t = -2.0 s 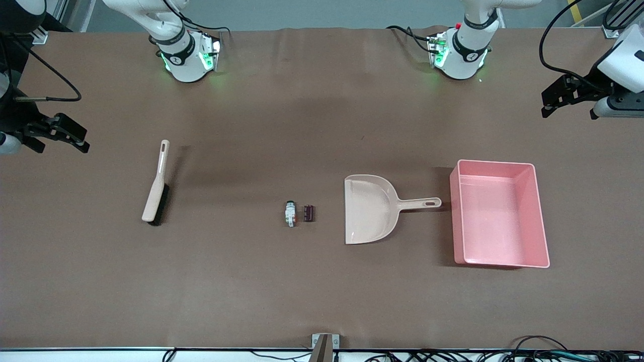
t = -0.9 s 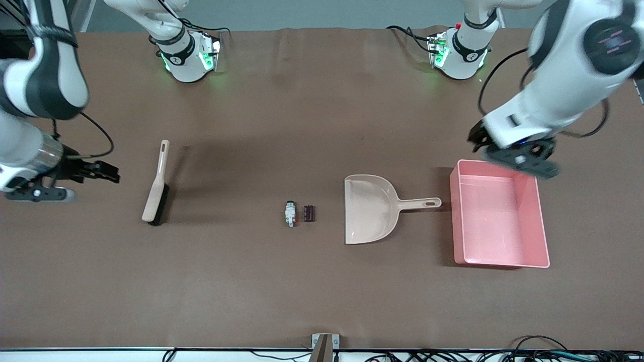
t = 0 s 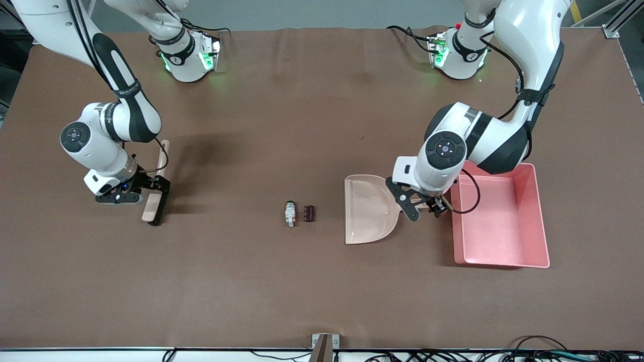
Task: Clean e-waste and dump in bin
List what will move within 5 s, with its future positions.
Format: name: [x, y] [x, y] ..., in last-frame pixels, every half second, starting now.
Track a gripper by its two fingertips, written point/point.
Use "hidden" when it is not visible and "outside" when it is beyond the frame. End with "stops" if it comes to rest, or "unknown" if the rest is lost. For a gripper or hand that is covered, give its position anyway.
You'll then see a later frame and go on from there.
beige hand brush: [157, 188] [158, 188] [177, 188] [196, 189] [218, 189] [242, 188] [264, 189] [283, 191] [292, 192] [300, 190] [315, 186]
beige dustpan: [376, 208] [376, 208] [376, 208] [376, 208] [376, 208] [376, 208] [374, 208] [368, 207] [363, 204] stops
white and green electronic part: [290, 213] [290, 213] [290, 213] [290, 213] [290, 213] [290, 213] [291, 213] [292, 214] [296, 214] [304, 213] [320, 210]
dark cylindrical capacitor: [309, 213] [309, 213] [309, 213] [309, 213] [309, 213] [309, 213] [309, 213] [309, 213] [309, 213] [316, 213] [327, 213]
robot's left gripper: [414, 187]/[430, 210] [410, 193]/[420, 216] [412, 193]/[419, 216] [409, 191]/[414, 214] [403, 196]/[406, 216] [403, 198]/[405, 214] [403, 202]/[404, 211] [394, 202]/[395, 211] [389, 199]/[389, 209] stops
robot's right gripper: [140, 192]/[166, 192] [149, 194]/[165, 194] [154, 194]/[166, 193] [183, 195]/[195, 196] [211, 194]/[223, 195] [233, 195]/[244, 197] [261, 193]/[272, 196] [277, 197]/[288, 200] [284, 198]/[295, 200] [292, 196]/[303, 198] [307, 192]/[319, 193]

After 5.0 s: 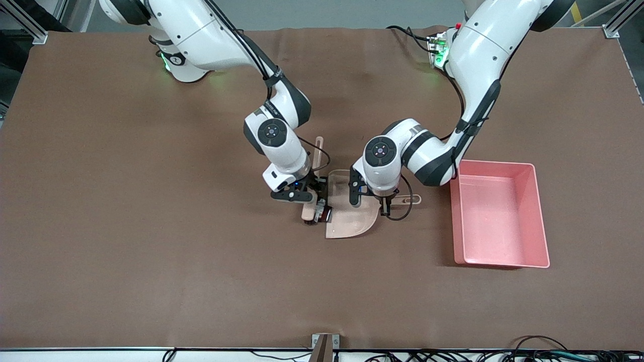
beige hand brush: [315, 186] [328, 184] [300, 192] [272, 199] [208, 204] [169, 197] [164, 189] [163, 186] [166, 185] stops
beige dustpan: [358, 203] [358, 203] [353, 207] [347, 211] [339, 216] [364, 227] [445, 234] [531, 232] [557, 225] [562, 221] [554, 225]
white and green electronic part: [320, 210] [334, 211] [332, 216] [330, 221] [323, 227] [349, 238] [436, 244] [524, 241] [537, 230] [498, 221] [471, 218]
dark cylindrical capacitor: [327, 213] [352, 220] [352, 225] [351, 229] [347, 236] [374, 248] [459, 251] [548, 248] [555, 236] [509, 219] [478, 212]
robot's left gripper: [384, 199]/[385, 208] [384, 199]/[384, 208] [383, 198]/[384, 208] [378, 204]/[379, 213] [365, 211]/[366, 220] [388, 223]/[390, 233] [476, 223]/[481, 234] [577, 221]/[583, 233] [600, 216]/[604, 228] [604, 216]/[606, 227] [600, 223]/[601, 234]
robot's right gripper: [307, 192]/[318, 193] [323, 191]/[335, 191] [325, 192]/[337, 193] [284, 202]/[297, 203] [193, 217]/[205, 217] [165, 203]/[177, 204] [156, 195]/[167, 196] [156, 192]/[168, 192] [152, 192]/[169, 192] [142, 195]/[168, 195] [115, 193]/[145, 192]

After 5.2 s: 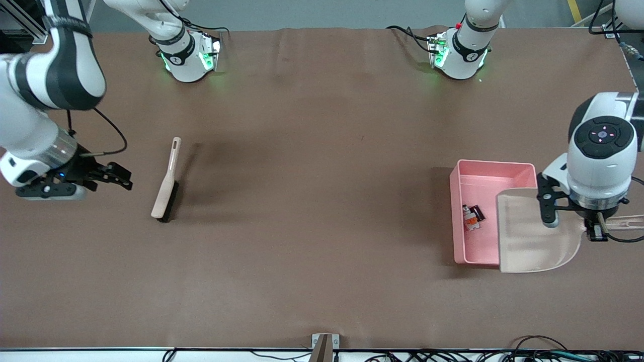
beige dustpan: [547, 228] [460, 225] [393, 211] [376, 207] [368, 202] [368, 202] [365, 201] stops
robot's left gripper: [589, 223]/[592, 236] [494, 215]/[497, 227] [423, 208]/[424, 218] [404, 203]/[404, 213] [397, 199]/[397, 208] [395, 199]/[396, 208] [391, 196]/[392, 205] [388, 191]/[389, 207] [399, 192]/[407, 219] [453, 209]/[484, 230] [495, 200]/[539, 213]
robot's right gripper: [97, 188]/[129, 187] [62, 161]/[100, 160] [34, 144]/[77, 144] stops

